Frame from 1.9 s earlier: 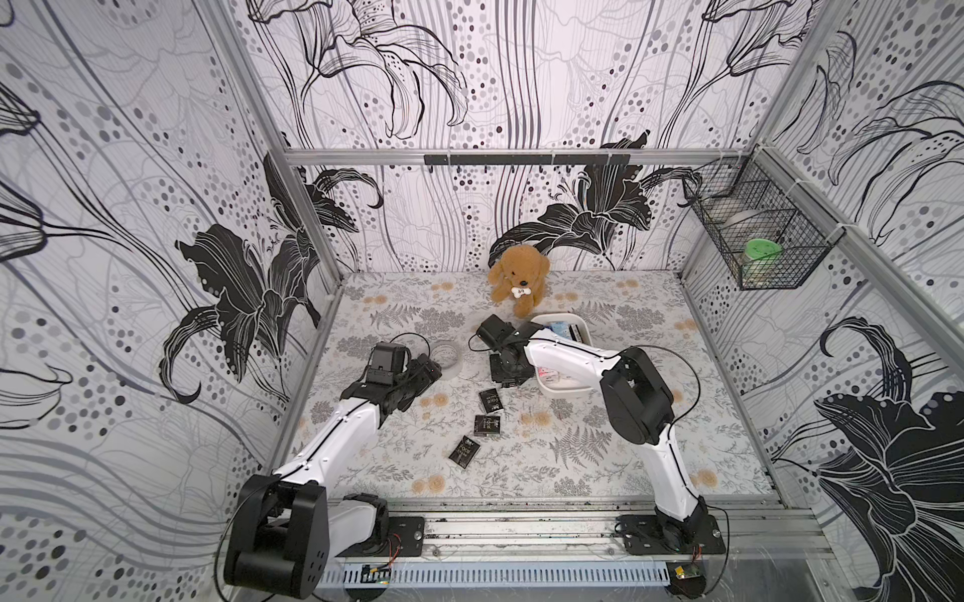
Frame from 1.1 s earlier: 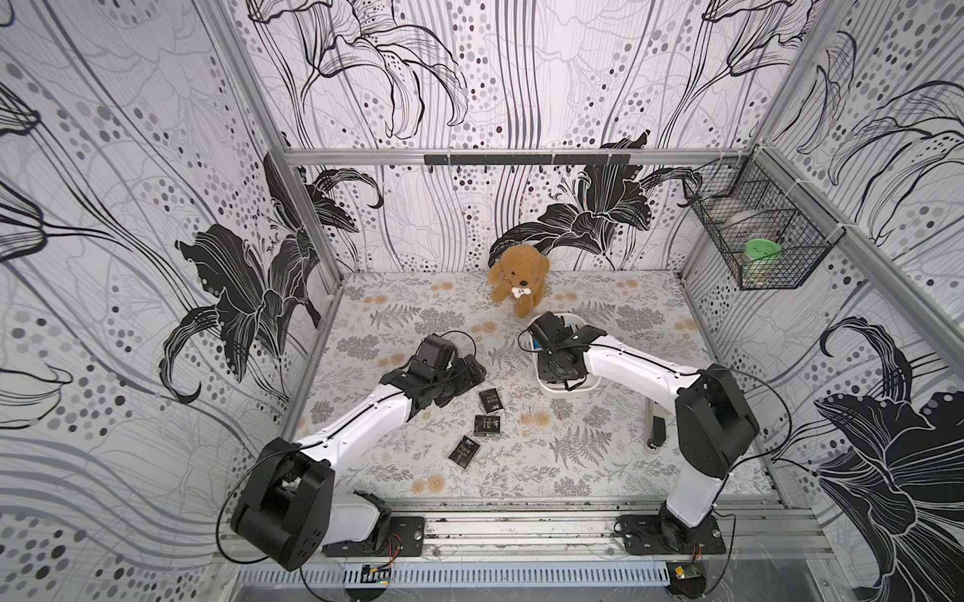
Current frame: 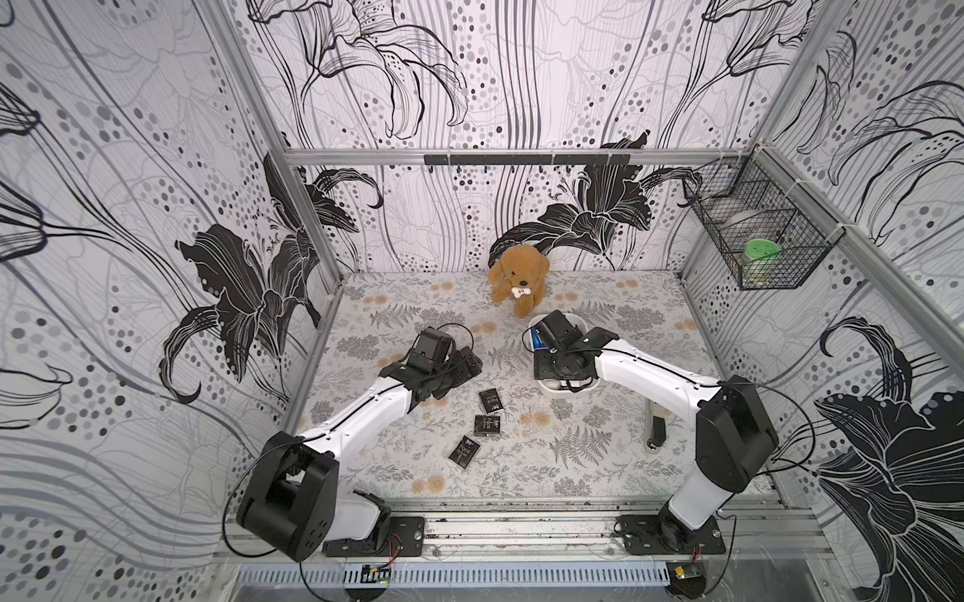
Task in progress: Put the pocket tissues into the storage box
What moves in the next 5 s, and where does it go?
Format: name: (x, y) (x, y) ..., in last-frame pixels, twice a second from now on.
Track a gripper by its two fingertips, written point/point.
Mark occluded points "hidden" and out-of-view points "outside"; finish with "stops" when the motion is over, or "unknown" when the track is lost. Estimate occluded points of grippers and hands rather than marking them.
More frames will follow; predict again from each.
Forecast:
black pocket tissue pack: (491, 400) (491, 400) (491, 400) (491, 400) (517, 384) (553, 376) (564, 376) hidden hidden hidden hidden
robot's left gripper: (452, 380)/(479, 362) (418, 393)/(442, 372) (406, 392)/(430, 370) (406, 394)/(430, 372) (411, 394)/(435, 372) (440, 381)/(466, 363) stops
robot's right gripper: (537, 369)/(563, 370) (482, 386)/(507, 382) (477, 396)/(502, 389) (482, 404)/(498, 398) (484, 388)/(499, 383) (526, 365)/(541, 364) (539, 367)/(556, 366) (539, 369)/(563, 368) (529, 370)/(555, 372) (528, 378)/(554, 380) (522, 385)/(549, 386)

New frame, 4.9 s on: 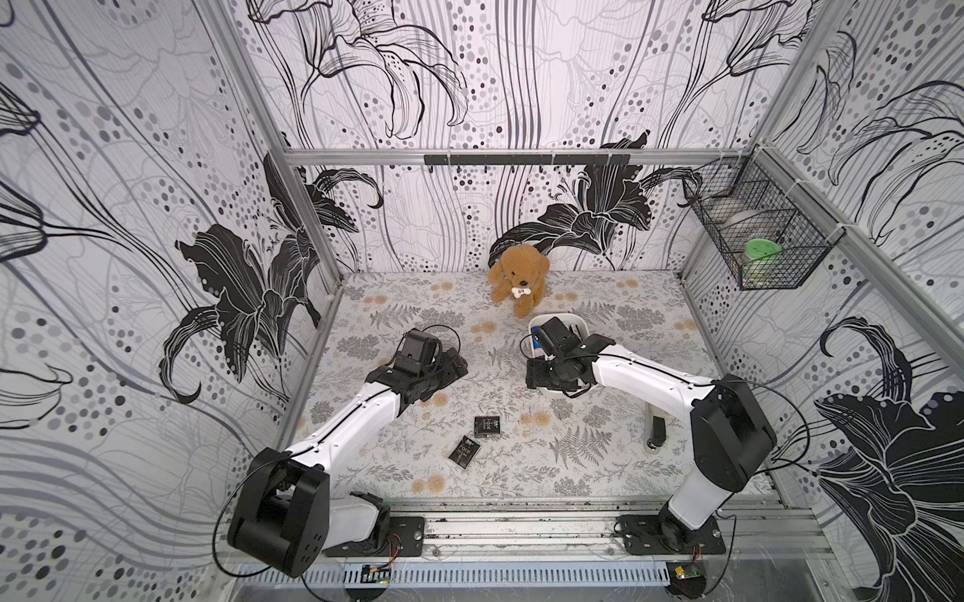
black pocket tissue pack: (487, 424) (487, 424) (487, 424) hidden hidden (494, 427) (515, 405) (548, 388) (581, 371) (587, 367) hidden
robot's left gripper: (438, 381)/(465, 363) (415, 388)/(438, 365) (400, 392)/(422, 367) (397, 393)/(420, 369) (395, 394)/(417, 369) (396, 394)/(418, 369) (399, 385)/(421, 360) (441, 369)/(468, 352) stops
robot's right gripper: (527, 381)/(553, 383) (485, 406)/(512, 402) (476, 430)/(499, 414) (480, 437)/(503, 413) (475, 433)/(495, 410) (478, 434)/(492, 420) (497, 398)/(510, 391) (548, 363)/(562, 361) (573, 361)/(588, 359) (578, 357)/(593, 355) (572, 361)/(598, 357)

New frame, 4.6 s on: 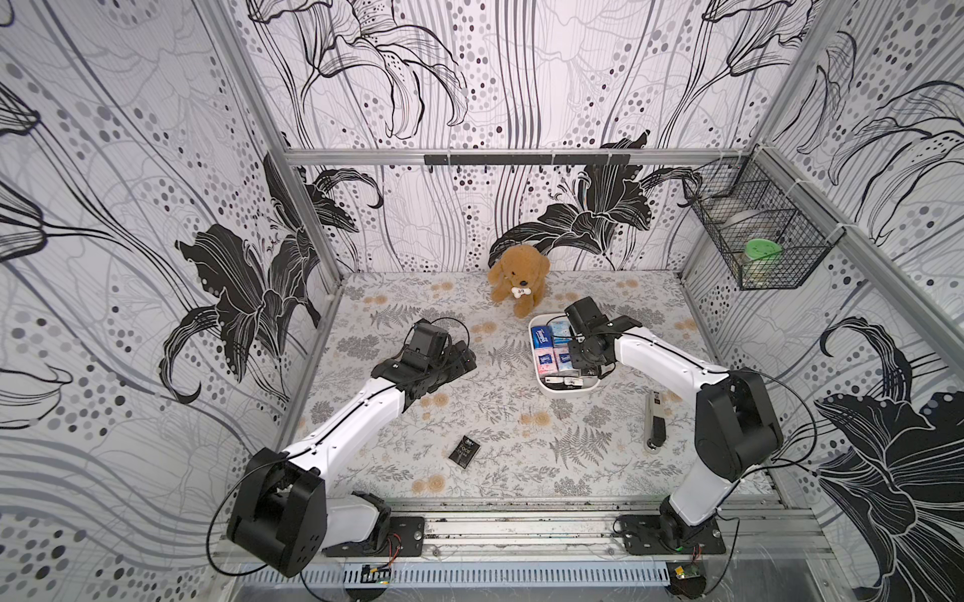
black pocket tissue pack: (464, 452) (464, 452) (464, 452) (464, 452) (464, 452) (464, 451) (462, 450) (473, 439) (505, 412) (541, 384) (576, 356)
robot's left gripper: (445, 372)/(473, 356) (445, 372)/(473, 356) (444, 372)/(472, 356) (408, 390)/(432, 366) (398, 389)/(421, 365) (397, 391)/(421, 367) (395, 390)/(419, 366) (388, 390)/(411, 365) (406, 389)/(431, 367) (442, 382)/(471, 367) (439, 383)/(469, 368)
robot's right gripper: (578, 358)/(593, 356) (572, 360)/(598, 357) (558, 367)/(584, 369) (473, 430)/(499, 419) (452, 470)/(480, 458) (436, 451)/(465, 440) (441, 454)/(468, 438) (452, 452)/(466, 442) (494, 386)/(509, 382) (561, 343)/(577, 343) (573, 350)/(588, 348)

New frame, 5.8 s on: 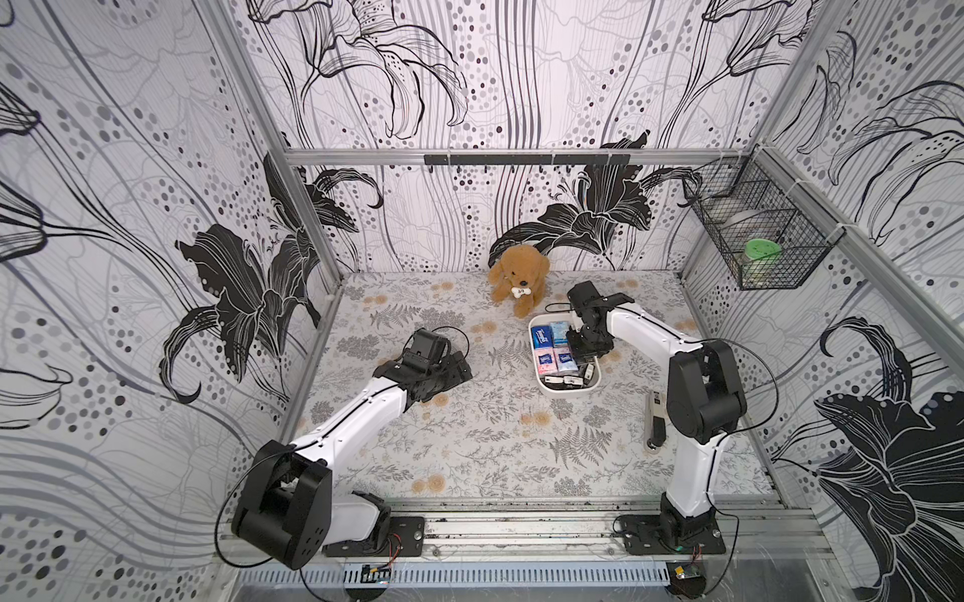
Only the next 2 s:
robot's left gripper: (439, 384)/(468, 369) (415, 369)/(446, 354) (372, 360)/(406, 347) stops
robot's right gripper: (574, 355)/(589, 353) (573, 347)/(601, 343) (606, 352)/(636, 351) (627, 361)/(659, 363) (632, 362)/(668, 365)

